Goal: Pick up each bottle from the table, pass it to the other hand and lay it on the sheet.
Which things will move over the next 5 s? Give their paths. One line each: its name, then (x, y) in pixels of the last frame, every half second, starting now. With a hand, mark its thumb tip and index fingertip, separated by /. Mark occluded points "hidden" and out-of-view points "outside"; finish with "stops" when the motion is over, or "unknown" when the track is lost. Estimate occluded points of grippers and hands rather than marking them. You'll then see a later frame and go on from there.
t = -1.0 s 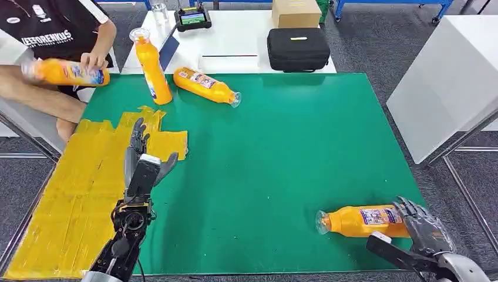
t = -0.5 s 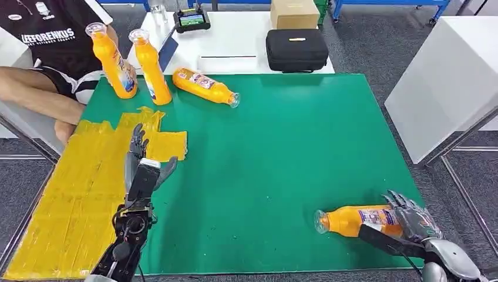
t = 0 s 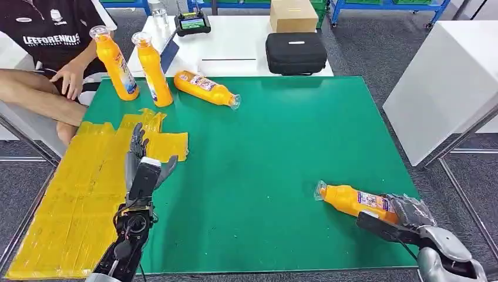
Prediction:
orange juice bottle: (360, 203) (356, 183) (353, 164) (326, 152) (272, 145) (246, 148) (242, 147) (244, 137) (221, 143) (200, 157) (191, 162)
left robot hand: (176, 157)/(140, 123) (189, 167)/(170, 129) (201, 177)/(200, 135) (206, 175)/(207, 132) (212, 168)/(204, 122) (217, 168)/(200, 120) (220, 170)/(201, 126) (224, 173)/(209, 125) (222, 172)/(208, 126) (213, 169)/(203, 127) (208, 172)/(196, 140)
right robot hand: (370, 221)/(383, 196) (358, 206)/(378, 180) (346, 191)/(373, 164) (318, 179)/(345, 151) (269, 172)/(290, 140) (247, 177)/(263, 141) (245, 174)/(259, 138) (250, 165)/(263, 128) (231, 170)/(242, 134) (213, 181)/(220, 148) (206, 187)/(215, 157)
human hand on the left: outside outside (56, 78)/(59, 93) (78, 110)/(73, 124) (82, 115)/(77, 129) (83, 111)/(77, 126) (83, 111)/(77, 125) (82, 113)/(76, 127) (80, 118)/(74, 132) stops
human hand on the right: (51, 80)/(63, 93) (58, 67)/(70, 80) (65, 53)/(78, 67) (94, 38)/(100, 47) (115, 35)/(133, 32) (123, 35)/(139, 32) (126, 36)/(140, 30) (130, 33)/(144, 29) (134, 28)/(149, 28) stops

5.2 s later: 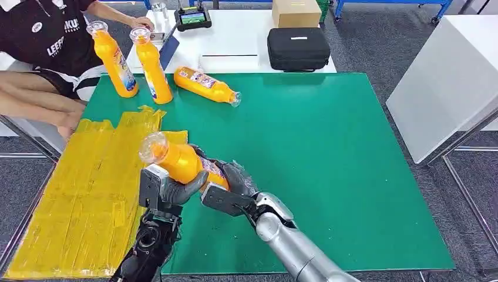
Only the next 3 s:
orange juice bottle: (187, 164) (181, 164) (174, 150) (181, 155) (169, 158) (162, 151) (158, 146)
left robot hand: (205, 173)/(193, 146) (202, 164)/(185, 141) (181, 175)/(188, 132) (189, 175)/(201, 142) (179, 176)/(189, 143) (175, 167)/(177, 128) (173, 161)/(170, 120)
right robot hand: (204, 189)/(212, 160) (201, 210)/(211, 155) (245, 190)/(272, 138) (274, 185)/(311, 128) (276, 191)/(315, 132) (278, 187)/(318, 130) (279, 185)/(320, 129)

